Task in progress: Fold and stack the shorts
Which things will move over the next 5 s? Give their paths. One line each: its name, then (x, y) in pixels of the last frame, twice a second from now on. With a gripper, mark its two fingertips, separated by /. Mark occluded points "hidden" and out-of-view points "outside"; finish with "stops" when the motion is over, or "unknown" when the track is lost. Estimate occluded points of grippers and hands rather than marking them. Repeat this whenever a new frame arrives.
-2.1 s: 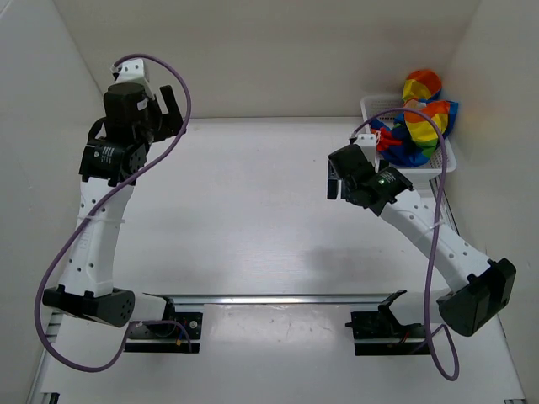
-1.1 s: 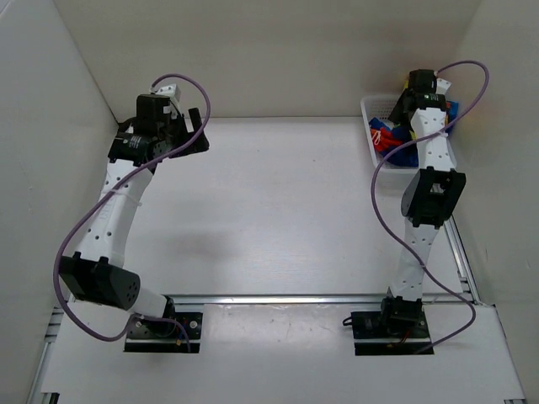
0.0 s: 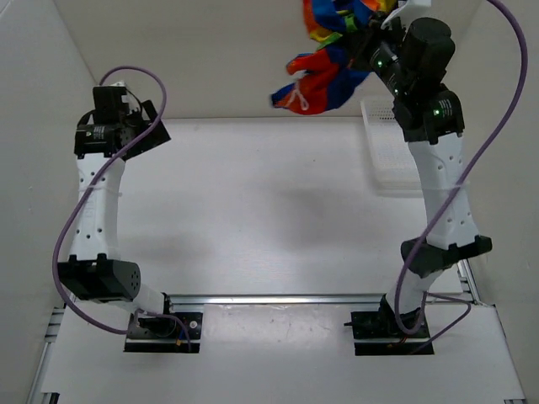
rainbow striped shorts: (332, 56) (265, 181) (262, 180) (261, 177) (262, 157) (272, 148) (279, 176) (281, 175) (281, 175) (281, 175) (278, 170)
robot's left gripper: (139, 151)/(167, 138) (127, 162)/(153, 145) (197, 190)/(223, 183) (207, 209)/(230, 202) (218, 160)/(218, 160) (183, 170)/(197, 163) (180, 193)/(196, 184) (191, 215)/(206, 204) (197, 209)/(197, 209) (182, 215)/(202, 200) (196, 201)/(202, 197)
robot's right gripper: (343, 37)/(343, 37) (293, 141)/(317, 144) (298, 196)/(321, 196) (281, 230)/(302, 229) (305, 178)/(305, 178) (355, 137)/(363, 138) (342, 165)/(365, 171) (327, 229)/(346, 241) (327, 223)/(345, 234) (319, 218)/(335, 231) (319, 211)/(321, 213)

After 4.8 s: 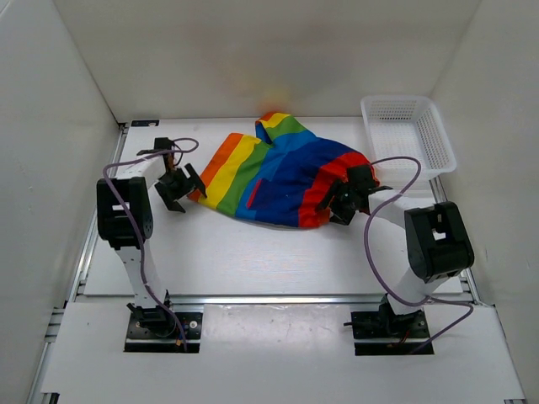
rainbow striped shorts: (280, 175) (272, 159) (269, 145) (268, 192) (268, 204) (268, 204) (267, 179) (258, 147) (234, 184) (240, 218) (248, 209)
robot's left gripper: (186, 211)/(205, 197) (198, 186)/(198, 186) (160, 117)/(160, 117) (172, 244)/(191, 224) (179, 267)/(195, 244) (188, 269)/(202, 250) (195, 232)/(195, 232) (158, 118)/(158, 118) (85, 129)/(85, 129) (136, 102)/(136, 102) (175, 127)/(175, 127)
robot's right gripper: (316, 209)/(329, 219) (318, 188)/(318, 188) (324, 96)/(324, 96) (329, 220)/(340, 224) (332, 246)/(352, 258) (330, 242)/(342, 253) (333, 218)/(333, 218) (345, 135)/(345, 135) (380, 155)/(380, 155) (346, 152)/(346, 152) (311, 154)/(311, 154)

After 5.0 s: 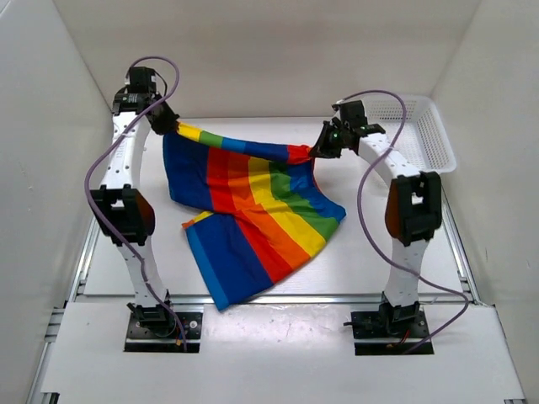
rainbow striped shorts: (248, 209) (250, 213) (267, 236) (280, 247) (280, 247) (273, 237) (258, 216) (255, 210) (256, 210) (254, 206) (254, 197)
robot's left gripper: (175, 127)/(175, 127) (172, 147)/(172, 147) (200, 233)/(200, 233) (209, 280)/(227, 273) (199, 254)/(225, 244) (214, 249)/(228, 242) (219, 188)/(221, 187) (173, 225)/(194, 210) (181, 244)/(200, 229) (193, 234)/(193, 234) (185, 182)/(185, 182)
robot's right gripper: (311, 154)/(311, 154) (316, 160)/(316, 160) (347, 210)/(347, 210) (364, 238)/(366, 239) (350, 238)/(373, 255) (346, 247)/(353, 254) (325, 223)/(328, 229) (327, 201)/(345, 215) (323, 201)/(335, 207) (327, 203)/(332, 205) (329, 175)/(329, 175)

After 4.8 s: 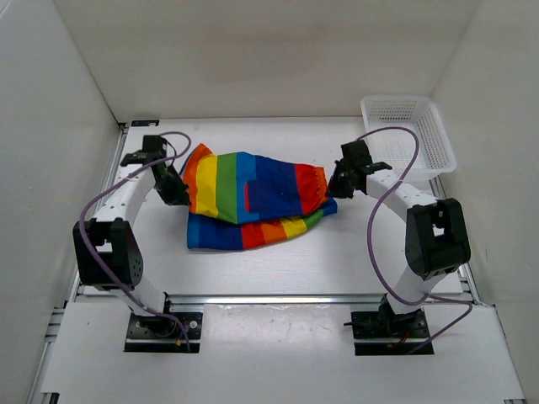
rainbow striped shorts: (251, 198) (260, 198) (264, 214) (264, 215) (264, 215) (260, 209) (259, 204) (259, 204) (255, 202) (260, 203) (268, 208)
robot's left gripper: (190, 203)/(190, 203) (190, 197)/(190, 197) (198, 260)/(215, 249) (188, 195)/(211, 184) (205, 188)/(205, 188) (200, 175)/(200, 175) (197, 179)/(210, 171) (169, 168)/(191, 153) (171, 202)/(188, 190) (172, 207)/(189, 194) (175, 214)/(192, 202)
robot's right gripper: (327, 194)/(327, 194) (347, 165)/(347, 165) (348, 214)/(359, 220) (345, 191)/(359, 198) (338, 195)/(355, 203) (340, 201)/(340, 201) (336, 201)/(345, 205) (336, 201)/(358, 211) (323, 217)/(337, 227) (332, 211)/(332, 211) (348, 211)/(348, 211)

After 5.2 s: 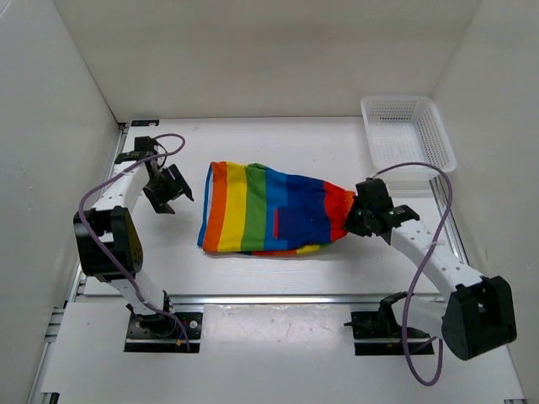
rainbow striped shorts: (270, 210) (275, 216) (272, 215) (285, 214) (286, 207) (270, 206) (267, 209) stops
robot's left gripper: (174, 212)/(192, 199) (177, 212)/(195, 200) (178, 213)/(196, 201) (192, 219)/(208, 209) (221, 220)/(221, 220) (225, 218)/(225, 218) stops
robot's right gripper: (345, 227)/(345, 227) (345, 226)/(370, 239) (343, 229)/(348, 232) (358, 215)/(358, 215) (344, 183)/(344, 183) (279, 186)/(280, 186) (245, 192)/(258, 186) (251, 198)/(274, 190) (246, 222)/(263, 214) (253, 223)/(255, 223) (254, 214)/(254, 214)

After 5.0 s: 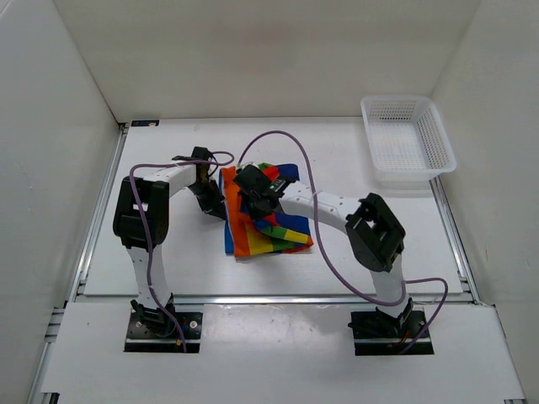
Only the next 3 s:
robot's left gripper: (226, 218)/(226, 218) (226, 218)/(226, 218) (215, 207)/(221, 203) (240, 186)/(240, 186) (242, 206)/(242, 206) (241, 202)/(241, 202) (238, 197)/(242, 196)
robot's right gripper: (255, 216)/(255, 216) (241, 218)/(241, 218) (230, 217)/(253, 205) (285, 170)/(285, 170) (278, 187)/(278, 187) (283, 191)/(283, 191) (288, 235)/(288, 235)

